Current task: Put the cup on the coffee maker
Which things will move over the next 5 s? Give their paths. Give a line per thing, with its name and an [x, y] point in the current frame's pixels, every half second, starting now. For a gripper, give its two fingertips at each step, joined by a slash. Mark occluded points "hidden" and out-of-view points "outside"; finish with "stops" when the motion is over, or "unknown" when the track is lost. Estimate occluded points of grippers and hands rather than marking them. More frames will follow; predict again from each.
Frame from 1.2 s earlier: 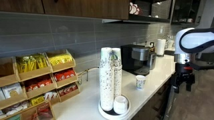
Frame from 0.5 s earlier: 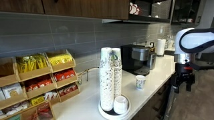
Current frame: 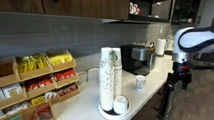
patterned paper cup: [140, 82] [140, 82] [140, 82] [140, 82] [140, 82] [140, 82] [141, 82] [142, 79] [144, 74] [145, 71] [145, 68]
gripper: [184, 90]/[173, 91] [170, 83]/[158, 82] [170, 83]/[158, 82] [161, 79]/[150, 78] [156, 79]/[146, 77] [151, 81]/[145, 80] [147, 82]/[146, 82] [147, 78]/[147, 78] [150, 74]/[150, 74] [150, 72]/[150, 72] [149, 69]/[148, 69]

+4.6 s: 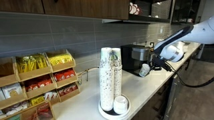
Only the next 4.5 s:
gripper: [149, 71]/[149, 71] [149, 69]/[149, 69] [148, 69]/[148, 69] [148, 70]/[146, 67] [150, 71]/[146, 65] [154, 68]/[148, 62] [159, 68]/[151, 63] [164, 69]/[155, 65] [167, 69]/[158, 65] [168, 68]/[159, 65]

